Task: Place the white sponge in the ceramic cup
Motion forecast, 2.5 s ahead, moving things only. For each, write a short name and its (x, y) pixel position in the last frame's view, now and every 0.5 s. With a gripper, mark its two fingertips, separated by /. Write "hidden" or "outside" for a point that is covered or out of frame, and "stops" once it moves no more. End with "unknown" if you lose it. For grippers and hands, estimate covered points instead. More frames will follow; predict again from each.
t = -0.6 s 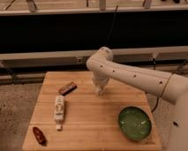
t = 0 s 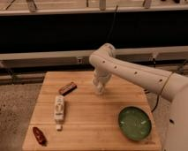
robot's right gripper: (102, 88)/(101, 87) (103, 86)/(101, 85) (103, 84)/(101, 83) (103, 84)/(100, 82) (106, 85)/(97, 80) (106, 84)/(98, 79)

